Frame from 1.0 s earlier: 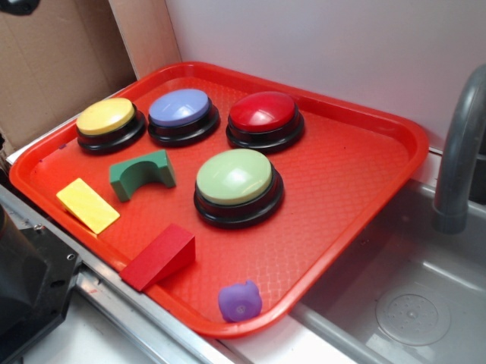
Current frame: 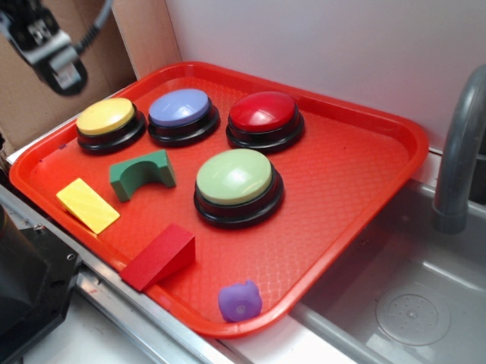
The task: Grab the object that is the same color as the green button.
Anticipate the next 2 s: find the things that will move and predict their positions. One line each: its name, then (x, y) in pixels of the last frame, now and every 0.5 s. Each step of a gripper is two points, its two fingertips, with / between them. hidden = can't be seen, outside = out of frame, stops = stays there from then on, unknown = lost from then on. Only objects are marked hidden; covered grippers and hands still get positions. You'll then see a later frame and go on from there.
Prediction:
green arch block: (142, 174) (142, 174) (142, 174) (145, 169) (141, 145)
robot's right gripper: (58, 69)/(84, 87) (102, 119)/(123, 140) (110, 161)/(132, 184) (127, 188)/(147, 207) (116, 167)/(139, 183)

